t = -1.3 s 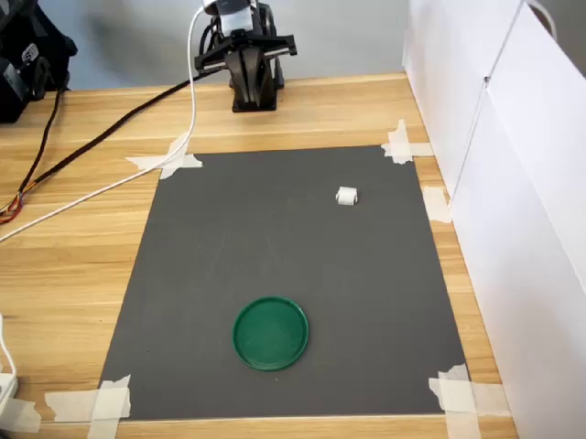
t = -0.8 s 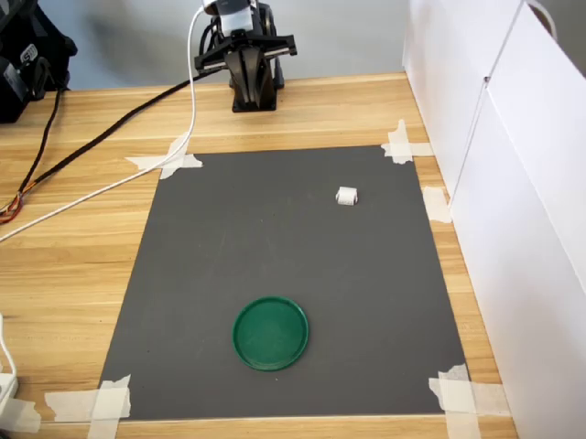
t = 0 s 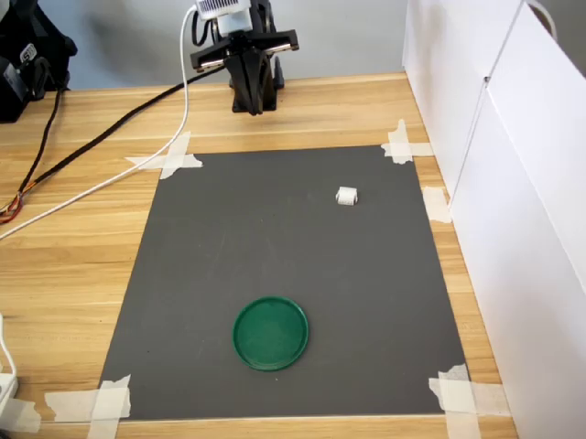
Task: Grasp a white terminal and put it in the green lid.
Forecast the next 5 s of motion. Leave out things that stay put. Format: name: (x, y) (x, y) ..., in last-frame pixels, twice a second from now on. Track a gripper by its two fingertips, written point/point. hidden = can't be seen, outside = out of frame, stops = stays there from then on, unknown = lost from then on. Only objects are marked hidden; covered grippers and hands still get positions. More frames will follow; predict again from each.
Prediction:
gripper: (258, 114)/(258, 114) (258, 114)/(258, 114) (305, 120)/(305, 120) (340, 109)/(340, 109) (338, 101)/(333, 122) (346, 122)/(339, 156) (346, 149)/(341, 183) (352, 154)/(346, 187) (351, 165)/(343, 199) (350, 175)/(343, 208) (349, 181)/(343, 209)

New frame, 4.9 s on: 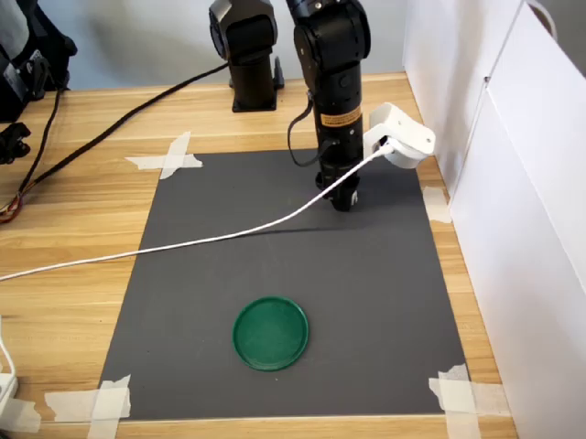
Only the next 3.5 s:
white terminal: (346, 196) (348, 193) (339, 195) (281, 250) (275, 291) (270, 324) stops
gripper: (350, 179)/(344, 208) (349, 187)/(345, 202) (350, 180)/(342, 196) (275, 249)/(254, 268) (265, 304)/(248, 322) (273, 310)/(258, 330) (280, 305)/(243, 346) (269, 235)/(257, 241)

